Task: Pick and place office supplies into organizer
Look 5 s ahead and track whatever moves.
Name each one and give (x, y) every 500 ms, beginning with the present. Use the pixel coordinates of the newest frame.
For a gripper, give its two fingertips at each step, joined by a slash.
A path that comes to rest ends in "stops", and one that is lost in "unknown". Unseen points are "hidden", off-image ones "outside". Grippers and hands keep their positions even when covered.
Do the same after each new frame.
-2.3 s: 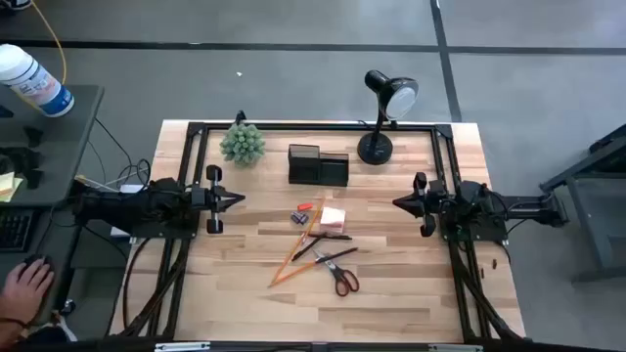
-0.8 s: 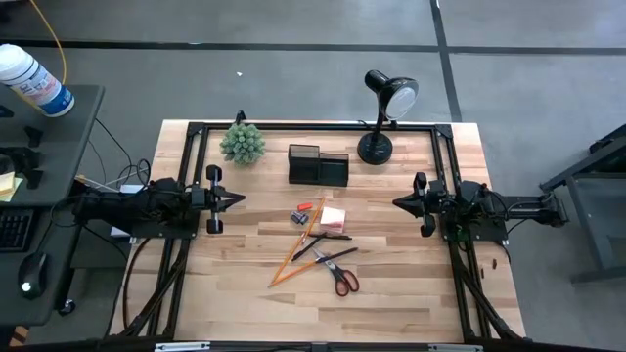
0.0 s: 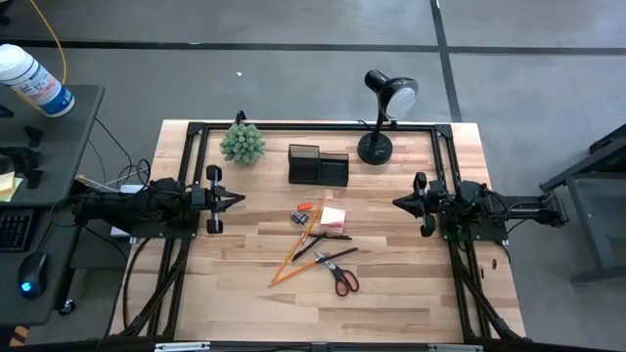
robot's left gripper: (245, 198)/(245, 198) (245, 198)/(245, 198) (245, 198)/(245, 198) (245, 197)/(245, 197) (245, 193)/(245, 193) (228, 174)/(228, 174) (236, 180)/(236, 180) (247, 196)/(247, 196) stops
robot's right gripper: (392, 203)/(392, 203) (392, 203)/(392, 203) (392, 203)/(392, 203) (392, 203)/(392, 203) (393, 199)/(393, 199) (413, 165)/(413, 165) (353, 200)/(353, 199) (334, 220)/(334, 208) (334, 232)/(335, 221) (330, 244)/(330, 236) (328, 232)/(327, 223)

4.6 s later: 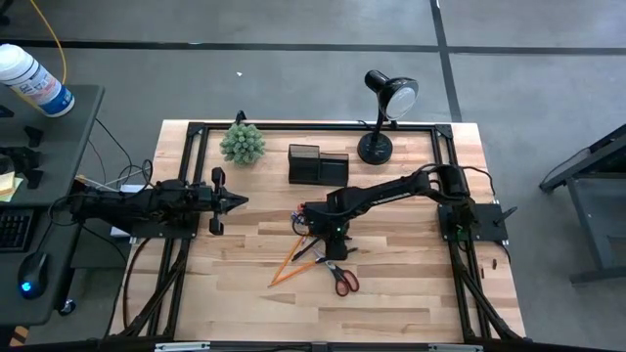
pink sticky note pad: hidden hidden hidden hidden hidden (332, 217) (328, 200) (330, 177) (332, 172) stops
robot's right gripper: (330, 248)/(330, 240) (333, 233)/(333, 225) (331, 232)/(330, 224) (330, 233)/(329, 225) (330, 234)/(330, 229) (336, 227)/(336, 226) (331, 206)/(331, 206) (329, 183)/(329, 183) (332, 168)/(332, 168) (332, 173)/(332, 173) (333, 179)/(333, 177)

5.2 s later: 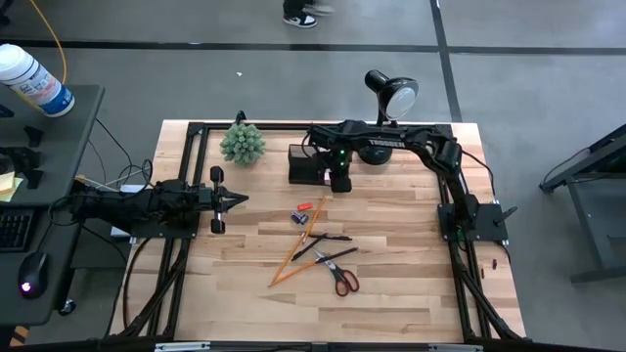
robot's left gripper: (248, 198)/(248, 198) (248, 199)/(248, 199) (248, 199)/(248, 199) (248, 199)/(248, 199) (246, 214)/(246, 214) stops
robot's right gripper: (333, 181)/(333, 176) (326, 176)/(327, 167) (337, 216)/(340, 208) (364, 255)/(364, 248) (349, 262)/(349, 257) (333, 263)/(330, 253) (330, 258)/(326, 249) (334, 261)/(330, 252) stops

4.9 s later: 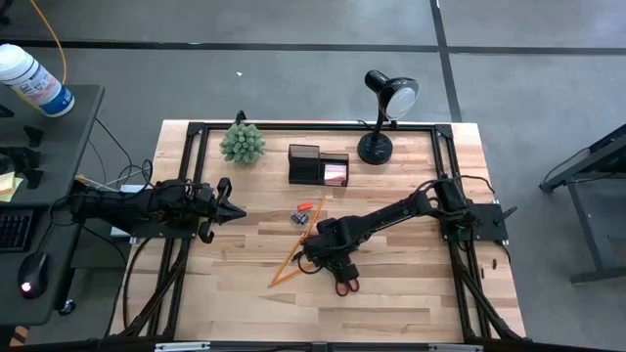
slim black pen: (336, 255) (336, 255) (336, 255) (336, 255) (337, 255) (337, 255) (331, 248) (322, 238) hidden hidden hidden
robot's right gripper: (334, 261)/(331, 253) (335, 261)/(331, 253) (335, 262)/(331, 254) (334, 260)/(331, 252) (335, 262)/(331, 254) (334, 261)/(332, 256) (332, 255)/(332, 254) (303, 189)/(303, 187) (285, 133)/(286, 132) (281, 139)/(282, 138) (283, 138)/(284, 137)

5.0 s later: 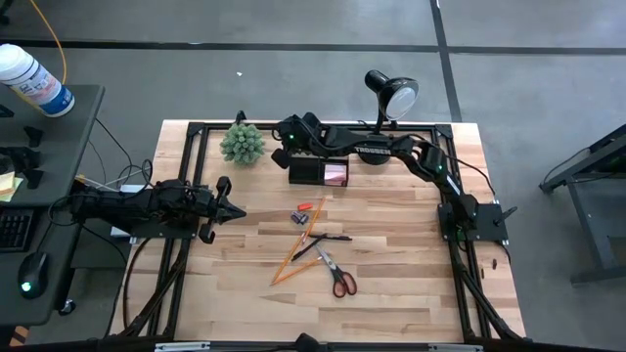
slim black pen: hidden (287, 132) (311, 133) (314, 136) (309, 139) (305, 142) (301, 146) (299, 152) (300, 158) hidden hidden
robot's right gripper: (283, 138)/(284, 137) (278, 129)/(279, 128) (303, 137)/(304, 136) (324, 138)/(324, 137) (291, 136)/(292, 135) (291, 143)/(291, 142) (295, 143)/(295, 142) (294, 150)/(295, 148) (290, 151)/(294, 145) (275, 157)/(277, 149) (311, 211)/(311, 203)

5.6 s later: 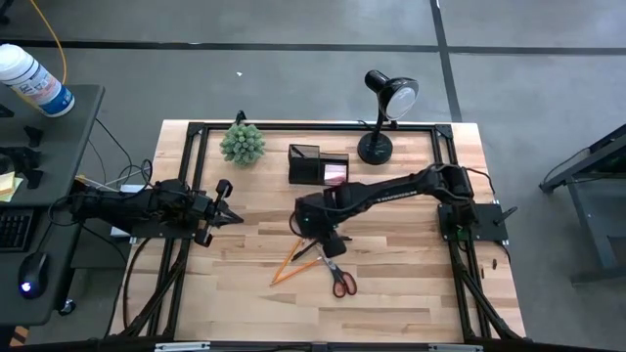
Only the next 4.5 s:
thick black pen: (309, 246) (309, 246) (309, 246) (308, 245) (306, 244) (300, 232) (299, 185) (309, 151) hidden hidden
orange pencil: (288, 259) (288, 259) (288, 259) (275, 243) (259, 224) (231, 197) (222, 183) stops
robot's right gripper: (317, 240)/(313, 232) (322, 243)/(318, 235) (320, 243)/(316, 236) (321, 243)/(317, 236) (320, 239)/(319, 238) (311, 234)/(311, 233) (309, 170)/(309, 168) (336, 135)/(336, 133) (339, 145)/(338, 144) (328, 138)/(328, 137)

